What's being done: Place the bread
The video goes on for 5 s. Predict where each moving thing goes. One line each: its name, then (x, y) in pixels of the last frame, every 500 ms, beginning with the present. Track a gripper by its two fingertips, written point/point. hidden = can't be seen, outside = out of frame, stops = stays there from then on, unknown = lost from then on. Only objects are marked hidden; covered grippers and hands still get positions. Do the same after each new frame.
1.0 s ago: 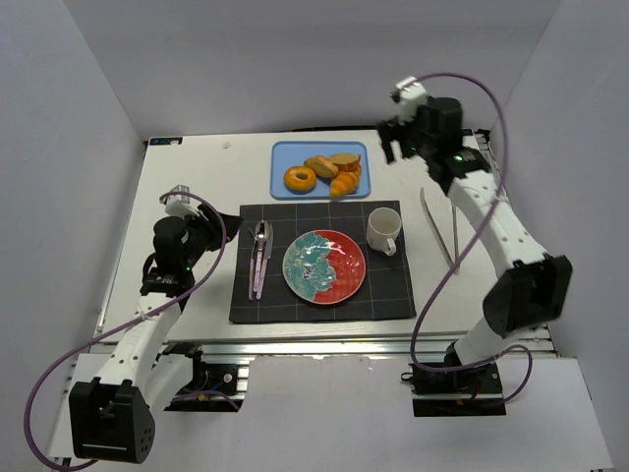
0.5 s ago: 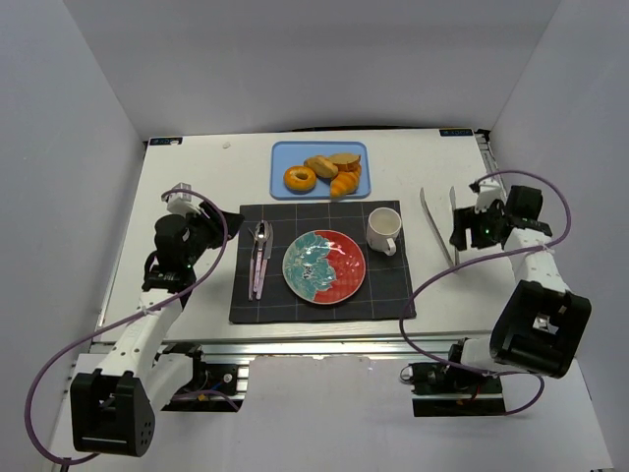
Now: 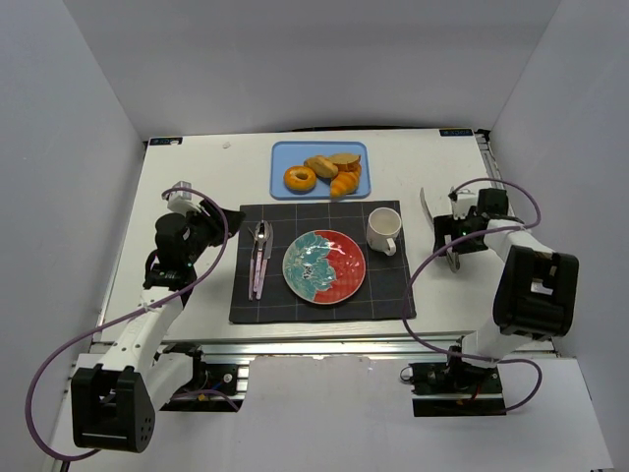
metal tongs: (444, 228) (444, 228) (424, 187) (384, 174) (371, 176) (373, 178) (374, 178) (373, 178) (372, 179) (371, 179) (367, 177)
robot's right gripper: (435, 252)/(462, 248) (439, 236)/(452, 234) (426, 203)/(434, 197) (390, 172)/(393, 159) (388, 177)/(387, 166) (389, 183)/(386, 170) (388, 184)/(384, 170) (387, 180)/(382, 166) (385, 183)/(382, 173) (384, 180)/(383, 175) (383, 173)/(382, 168)

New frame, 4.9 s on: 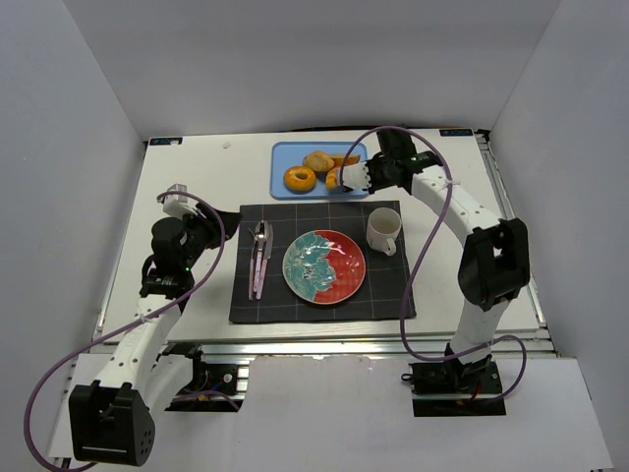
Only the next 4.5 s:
metal tongs: (368, 176) (366, 180) (363, 166) (360, 166) (353, 178) (359, 244) (364, 251) (412, 207) (457, 224) (448, 237)
orange croissant: (338, 176) (333, 180) (328, 165) (321, 166) (315, 179) (319, 251) (323, 261) stops
robot's right gripper: (383, 173)/(381, 167) (381, 179)/(380, 173) (377, 168)/(377, 162) (373, 169)/(373, 163) (372, 179)/(372, 173) (376, 243)/(374, 237) (380, 254)/(374, 241) (392, 200)/(393, 197) (463, 233)/(465, 233) (446, 232)/(476, 234)

